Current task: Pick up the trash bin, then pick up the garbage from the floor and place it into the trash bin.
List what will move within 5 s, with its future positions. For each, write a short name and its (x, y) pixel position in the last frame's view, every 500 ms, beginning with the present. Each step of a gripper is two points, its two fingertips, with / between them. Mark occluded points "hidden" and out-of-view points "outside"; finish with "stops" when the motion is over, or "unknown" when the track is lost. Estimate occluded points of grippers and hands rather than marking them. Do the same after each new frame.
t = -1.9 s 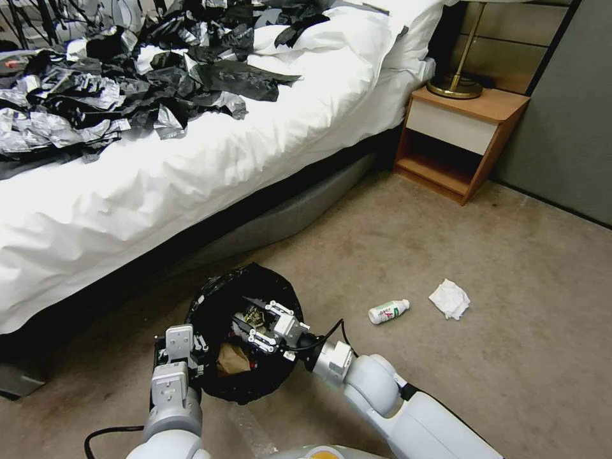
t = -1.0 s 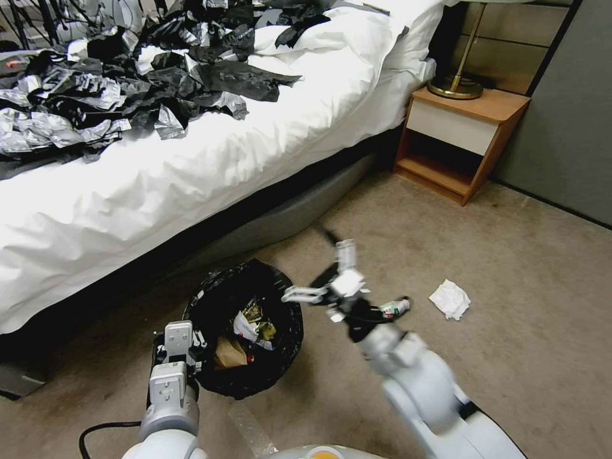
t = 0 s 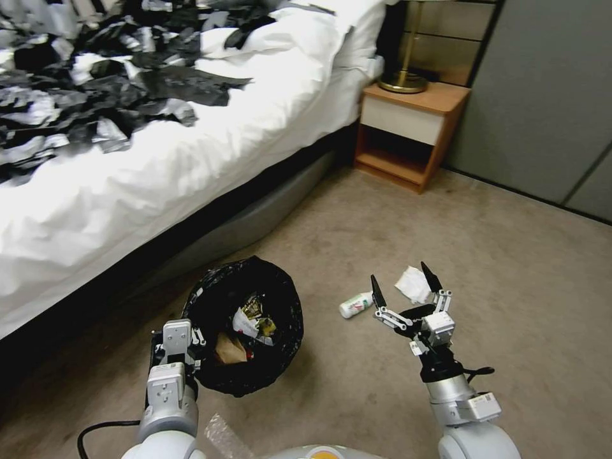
crumpled white tissue: (414, 285) (390, 277) (391, 279) (395, 292) (400, 311) (399, 309) (399, 309) (399, 309) (398, 307) (397, 304) (396, 300)
small white bottle with green label: (357, 304) (337, 301) (337, 303) (339, 319) (340, 343) stops
robot's right gripper: (422, 265)/(373, 278) (418, 263)/(370, 276) (418, 263)/(370, 276) (417, 264)/(369, 277) (416, 260)/(370, 274) (420, 275)/(381, 279) (414, 310)/(381, 313) (421, 320)/(390, 322) (413, 317)/(391, 319) (401, 316)/(396, 317) (395, 303)/(395, 303)

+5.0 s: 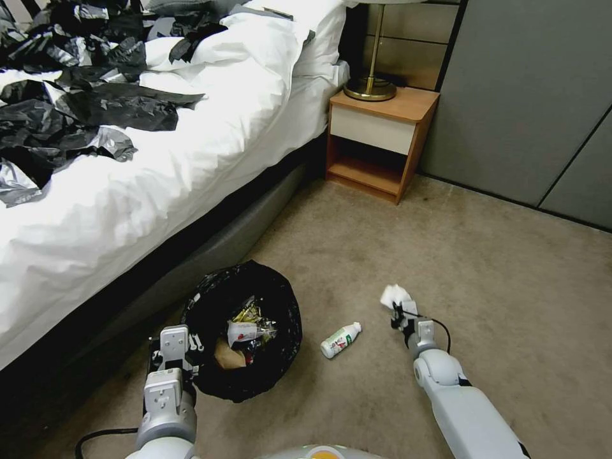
crumpled white tissue: (396, 300) (295, 291) (237, 295) (247, 310) (258, 316) (265, 329) (265, 329) (256, 322) stops
robot's right gripper: (395, 303)/(395, 303) (313, 249)/(313, 249) (231, 325)/(231, 325) (255, 322)/(255, 322) (281, 301)/(267, 322) (307, 302)/(285, 343) (313, 246)/(282, 291) (420, 237)/(374, 262) (389, 254)/(355, 284) (357, 311)/(358, 351) (355, 324)/(361, 362)

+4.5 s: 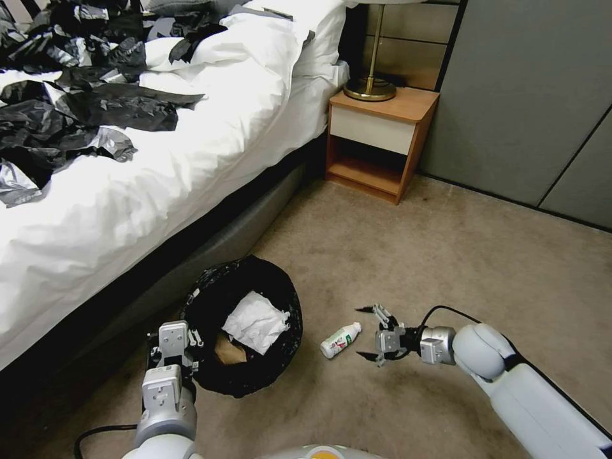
small white bottle with green label: (340, 340) (340, 340) (340, 340) (340, 340) (339, 339) (337, 343) (324, 327) (296, 287) (266, 270) (247, 303) (251, 325)
robot's right gripper: (357, 311)/(358, 352) (354, 324)/(360, 362) (342, 321)/(345, 357) (338, 318)/(339, 353) (329, 319)/(331, 350) (326, 340)/(326, 354) (319, 319)/(317, 325) (302, 212)/(296, 216) (267, 254)/(262, 259) (246, 297)/(238, 306) (255, 295)/(230, 327)

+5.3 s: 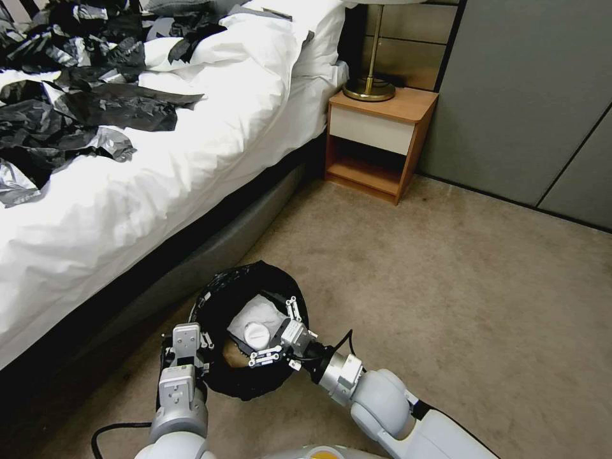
trash bin with black liner: (250, 330) (251, 334) (252, 338) (251, 342) (251, 346) (256, 357) (255, 362) (251, 365) (248, 369) stops
crumpled white tissue: (258, 323) (261, 328) (263, 333) (263, 336) (262, 340) (269, 350) (269, 356) (265, 359) (261, 362) stops
small white bottle with green label: (257, 337) (262, 356) (266, 373) (265, 375) (265, 378) (271, 389) (271, 394) (268, 397) (264, 400) stops
robot's left gripper: (195, 317)/(195, 317) (196, 321)/(196, 321) (198, 322)/(198, 322) (195, 328)/(195, 328) (192, 331)/(192, 331) (200, 346)/(200, 346) (198, 350)/(198, 350) (192, 352)/(192, 352) (188, 358)/(188, 358) stops
robot's right gripper: (263, 292)/(231, 336) (272, 264)/(238, 308) (269, 248)/(234, 289) (363, 183)/(309, 210) (430, 250)/(379, 260) (422, 261)/(373, 272) (418, 263)/(369, 274) (409, 267)/(362, 280) (390, 274)/(345, 291) (390, 276)/(345, 293) (377, 279)/(334, 299)

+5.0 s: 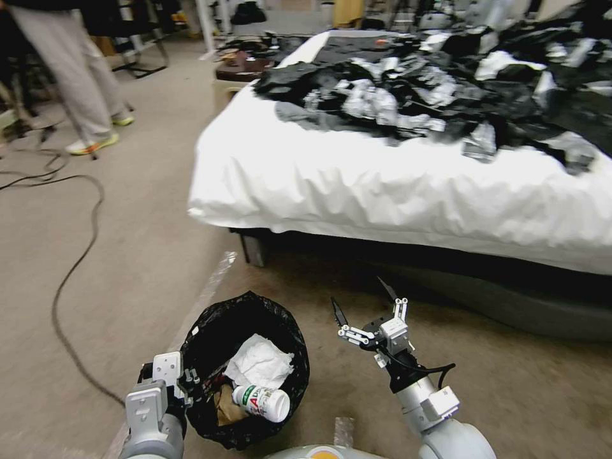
trash bin with black liner: (245, 371) (245, 368) (244, 363) (241, 359) (234, 359) (225, 363) (221, 362) (222, 354) stops
crumpled white tissue: (258, 363) (260, 360) (259, 355) (256, 351) (251, 351) (243, 357) (240, 357) (241, 349) stops
small white bottle with green label: (262, 402) (263, 398) (262, 394) (259, 389) (253, 388) (237, 391) (215, 391) (209, 386) stops
robot's left gripper: (186, 359)/(186, 359) (187, 357)/(187, 357) (186, 353)/(186, 353) (182, 350)/(183, 350) (179, 352)/(179, 352) (164, 363)/(165, 363) (169, 368)/(169, 368) (177, 365)/(183, 361) (168, 364)/(197, 348) (158, 351)/(202, 330) (128, 339)/(184, 321)
robot's right gripper: (377, 279)/(334, 299) (374, 278)/(330, 298) (375, 279)/(331, 298) (375, 278)/(332, 298) (375, 281)/(332, 301) (374, 282)/(331, 302) (373, 285)/(330, 305) (371, 290)/(328, 312) (368, 295)/(326, 319) (368, 294)/(325, 318) (377, 281)/(333, 298)

